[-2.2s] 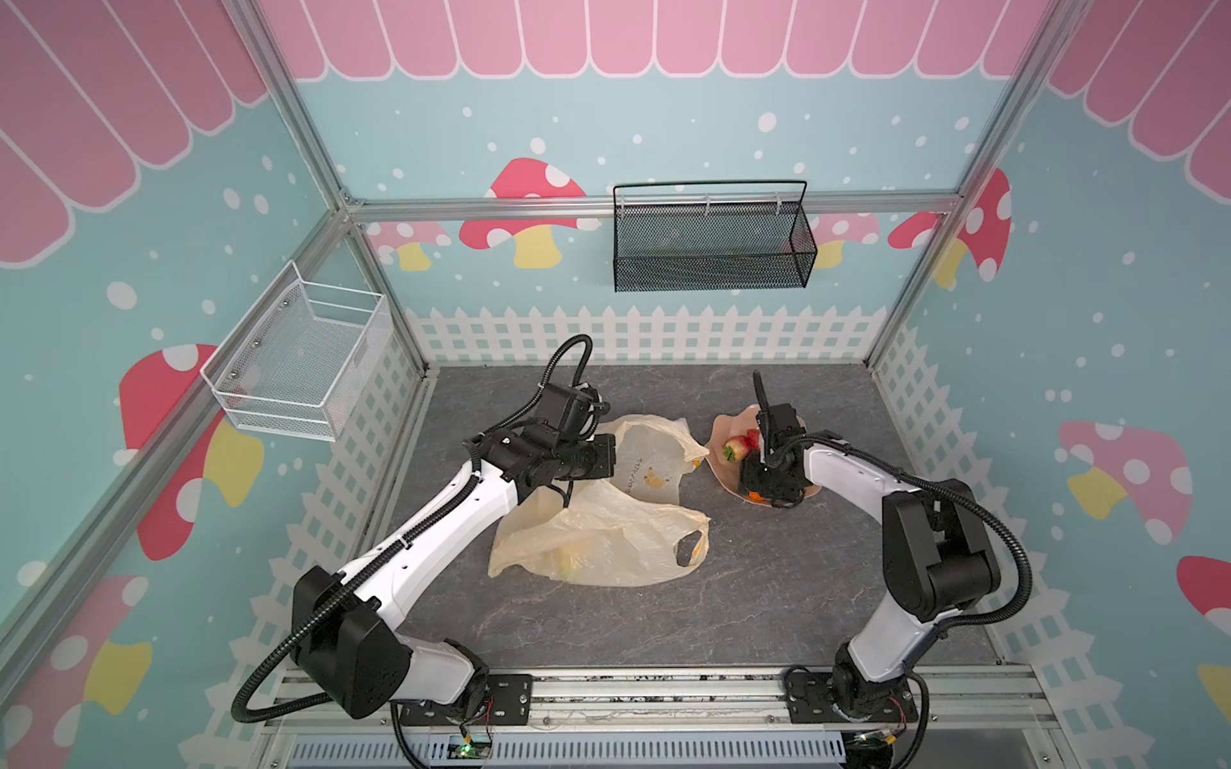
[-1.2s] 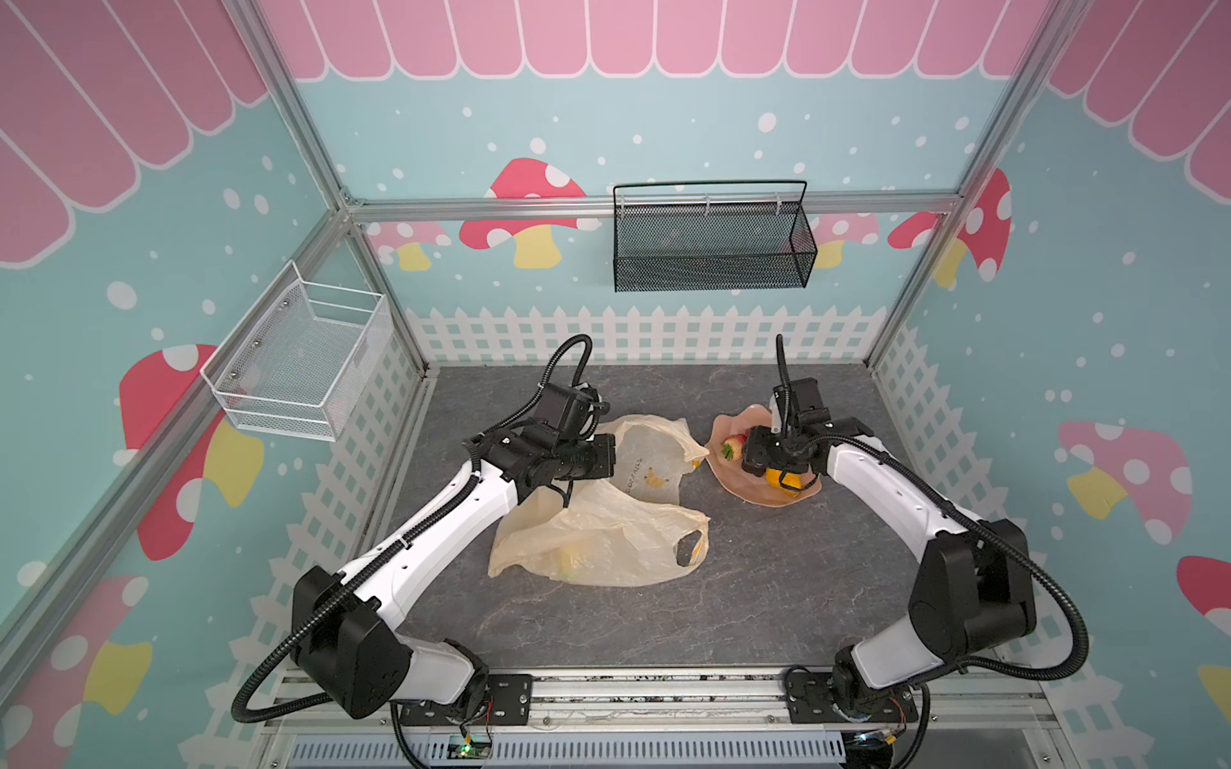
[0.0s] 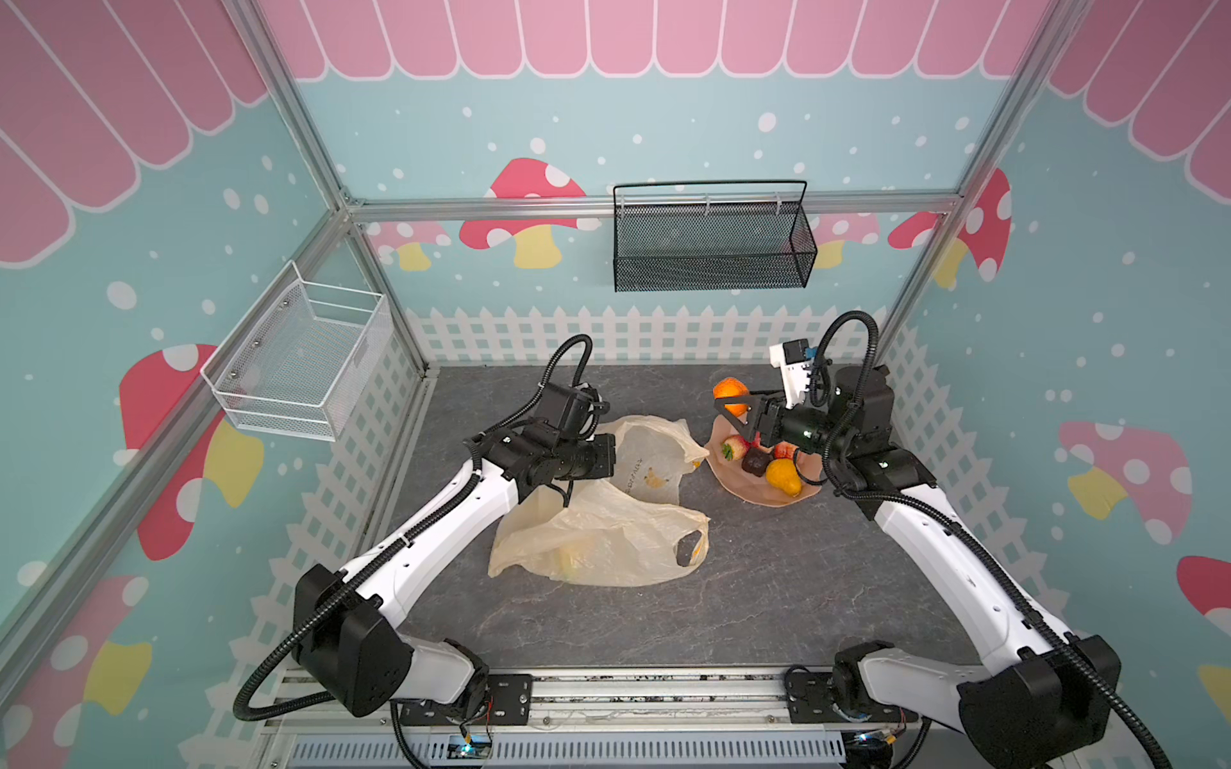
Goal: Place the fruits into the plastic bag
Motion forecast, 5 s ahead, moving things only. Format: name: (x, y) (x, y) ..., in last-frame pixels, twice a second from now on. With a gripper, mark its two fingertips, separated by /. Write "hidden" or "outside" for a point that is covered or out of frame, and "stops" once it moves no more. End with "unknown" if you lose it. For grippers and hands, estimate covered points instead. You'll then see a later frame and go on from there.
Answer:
orange: (731, 396) (690, 444) (644, 498) hidden hidden hidden hidden (594, 542) stops
robot's right gripper: (718, 401)/(735, 397) (678, 450)/(692, 444) (632, 504)/(648, 497) (599, 505)/(615, 501) (580, 509)/(595, 508) (575, 513)/(592, 511) (582, 503)/(601, 498) (603, 494)/(624, 486) (633, 471)/(658, 459) (704, 443)/(736, 443) (776, 453)/(814, 459)

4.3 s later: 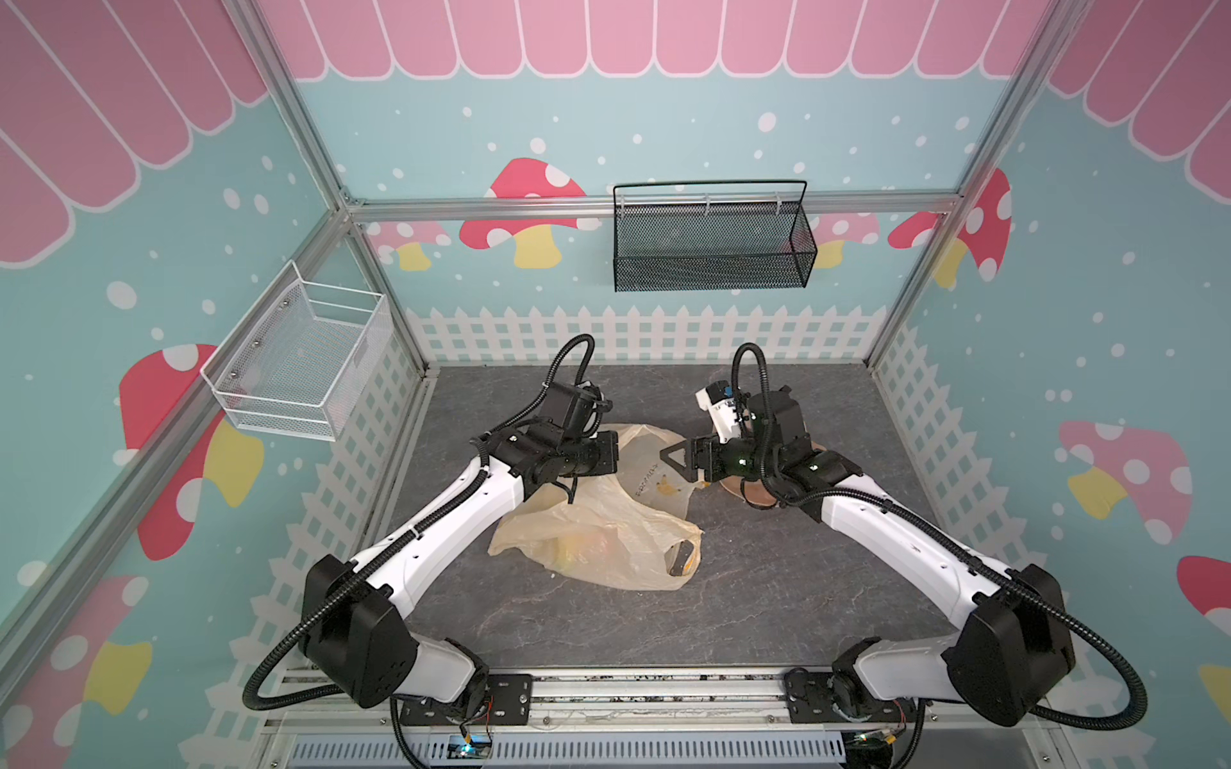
yellow fruit: hidden hidden (783, 475) (786, 478) (788, 479) (792, 472) hidden hidden (773, 386) (746, 404) (692, 477)
robot's right gripper: (663, 453)/(691, 446) (757, 450)/(793, 455) (778, 460)/(816, 465) (771, 473)/(807, 477) (769, 479)/(802, 481) (774, 472)/(803, 473) (787, 412)/(818, 414) (795, 379)/(827, 381) (753, 391)/(774, 386) (728, 412)/(743, 401) (673, 489)/(689, 480)

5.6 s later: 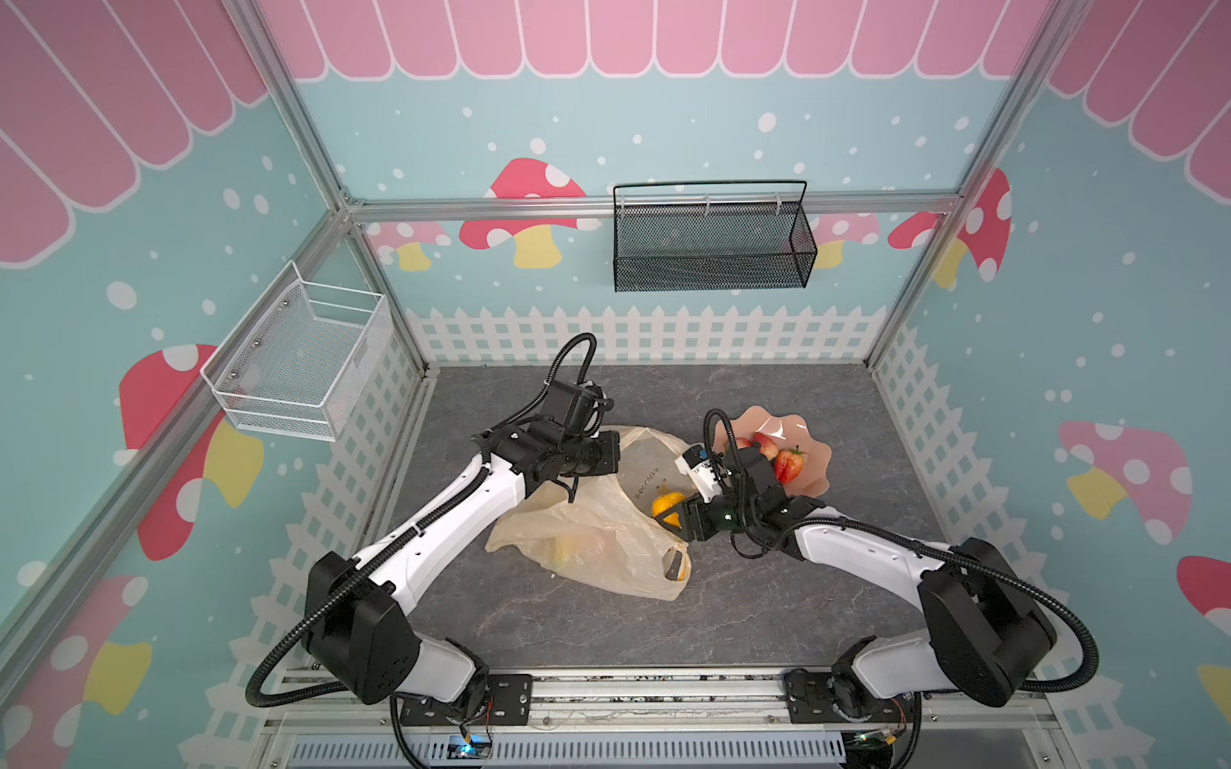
robot's right gripper: (657, 520)/(674, 511) (630, 520)/(647, 510) (591, 523)/(605, 515) (574, 522)/(586, 521) (570, 521)/(587, 521) (572, 521)/(590, 519) (584, 518)/(604, 516) (598, 518)/(623, 512) (627, 500)/(661, 485) (678, 467)/(720, 459) (746, 457)/(792, 456)

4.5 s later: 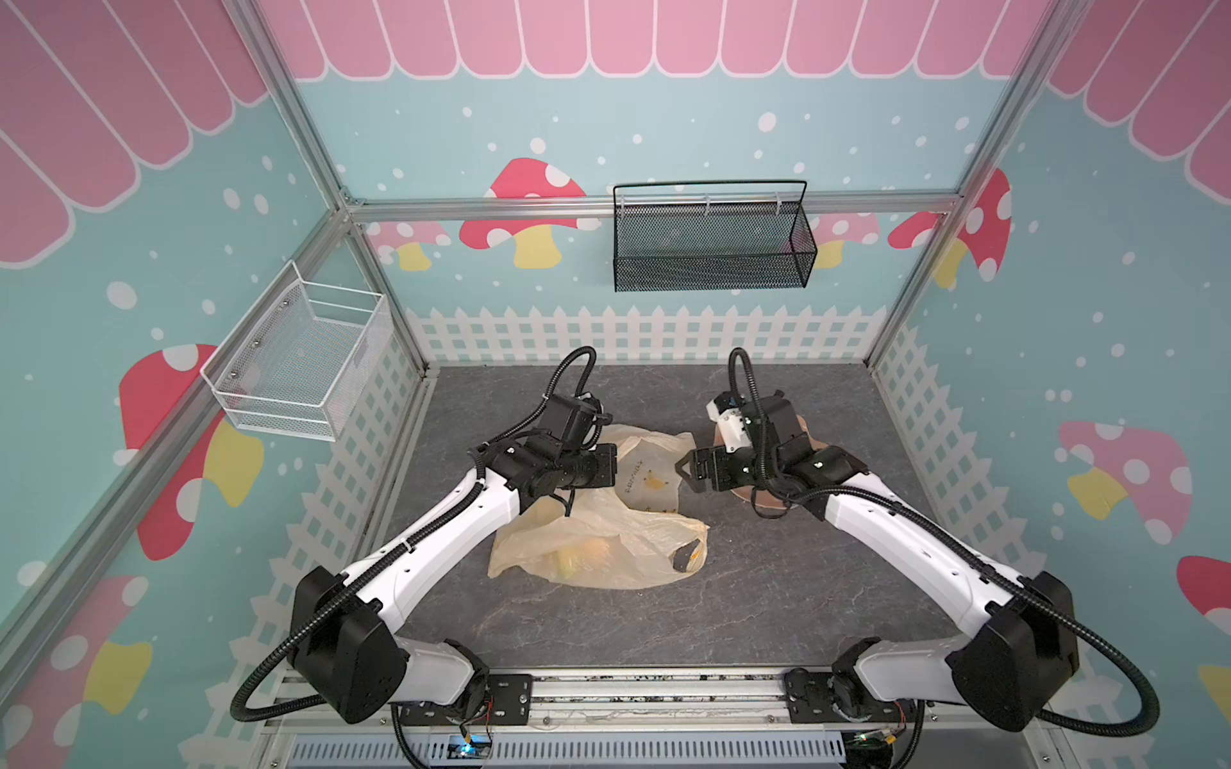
dark purple fruit: hidden hidden hidden (756, 469) (754, 469) (756, 464) (764, 429) (774, 379) (763, 371) (726, 409) (671, 465)
robot's right gripper: (678, 467)/(720, 459) (746, 457)/(792, 456) (754, 476)/(789, 469) (746, 476)/(775, 466) (746, 472)/(770, 463) (747, 470)/(768, 462) (756, 443)/(779, 437) (767, 360)/(794, 356) (748, 374)/(770, 372) (708, 404)/(720, 406) (662, 465)/(673, 468)

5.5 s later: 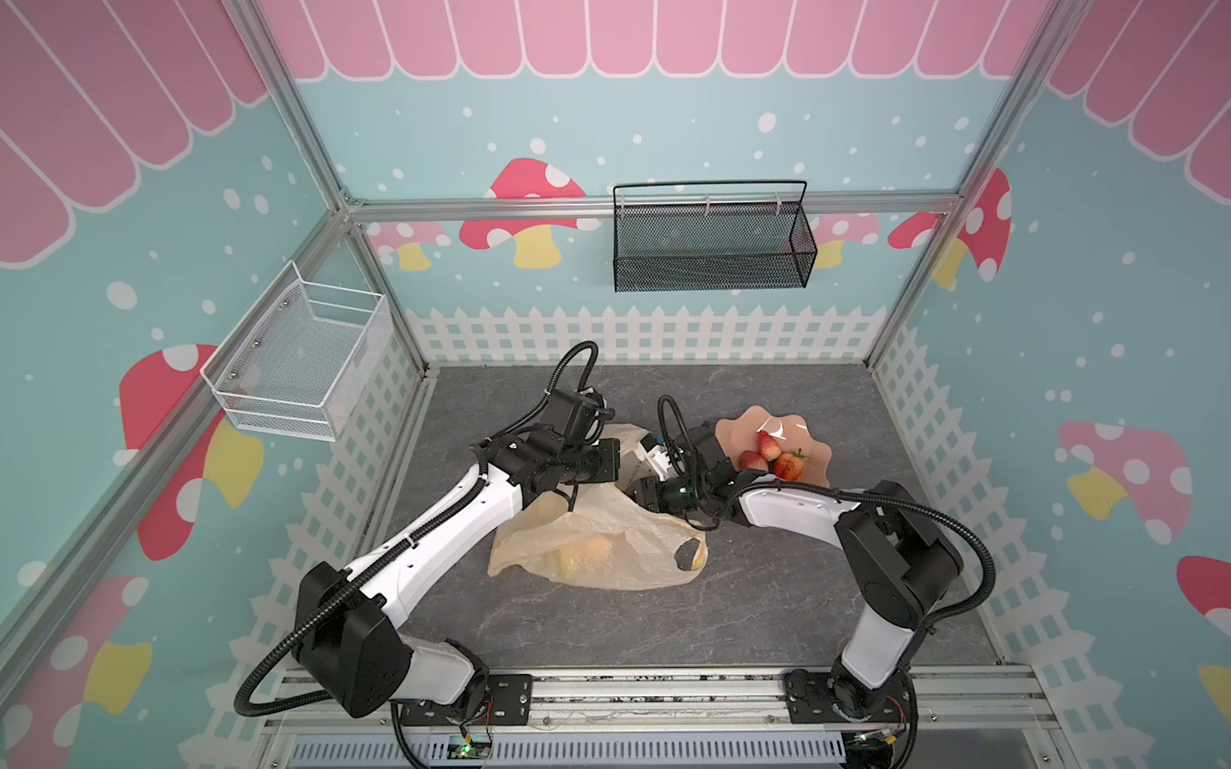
orange: (594, 550) (594, 550) (594, 556) (603, 563) (610, 565) stops
dark purple fruit: (644, 492) hidden hidden hidden hidden hidden hidden (583, 558) stops
robot's right gripper: (612, 506)/(625, 508) (596, 512)/(608, 512) (582, 521)/(594, 524) (570, 514)/(589, 525) (582, 505)/(603, 517) (595, 507)/(620, 517) (619, 498)/(649, 503) (644, 479)/(681, 477) (745, 451)/(792, 455) (754, 466)/(790, 466) (748, 475)/(775, 473)

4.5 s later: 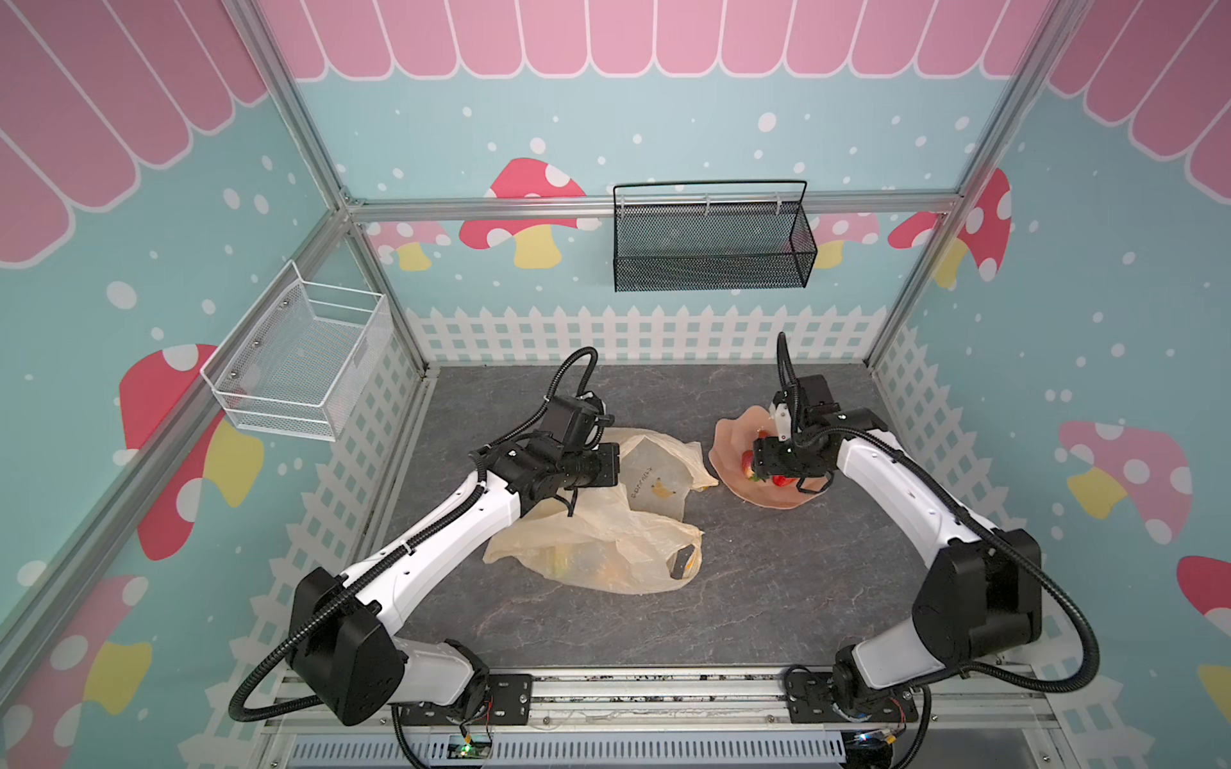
red strawberry: (754, 465) hidden hidden hidden hidden (775, 361) (769, 384) (750, 444) (743, 464) (740, 473) (739, 473)
red strawberry: hidden hidden hidden hidden hidden (779, 344) (773, 367) (751, 429) hidden hidden hidden
robot's right gripper: (754, 466)/(790, 466) (748, 475)/(775, 473) (744, 472)/(769, 470) (745, 469)/(765, 467) (751, 429)/(772, 428) (766, 361)/(789, 361) (763, 376)/(785, 376) (739, 449)/(757, 450) (730, 463)/(748, 464) (725, 467)/(752, 469) (725, 474)/(750, 476)

